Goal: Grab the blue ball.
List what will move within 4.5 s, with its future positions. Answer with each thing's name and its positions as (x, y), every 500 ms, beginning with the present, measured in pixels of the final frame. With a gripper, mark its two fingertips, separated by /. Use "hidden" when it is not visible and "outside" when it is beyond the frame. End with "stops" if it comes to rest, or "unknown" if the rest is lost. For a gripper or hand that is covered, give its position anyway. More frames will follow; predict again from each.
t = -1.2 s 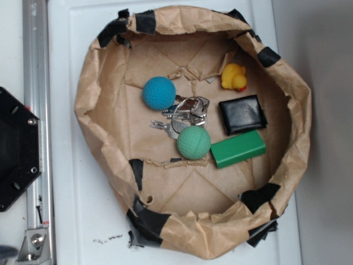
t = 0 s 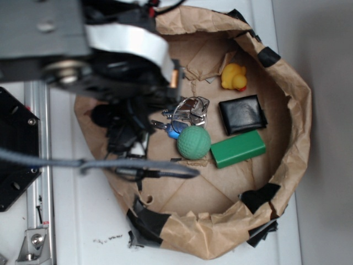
blue ball: hidden hidden (157, 87) (150, 85) (143, 80) hidden hidden hidden hidden hidden
black robot gripper: (117, 75)/(164, 94) (150, 92)/(191, 108) (148, 83)/(186, 100) (137, 76)/(175, 94) (132, 71)/(170, 90) (134, 68)/(170, 86) (136, 70)/(168, 86) (136, 69)/(167, 84) (133, 59)/(164, 73) (137, 52)/(167, 67)

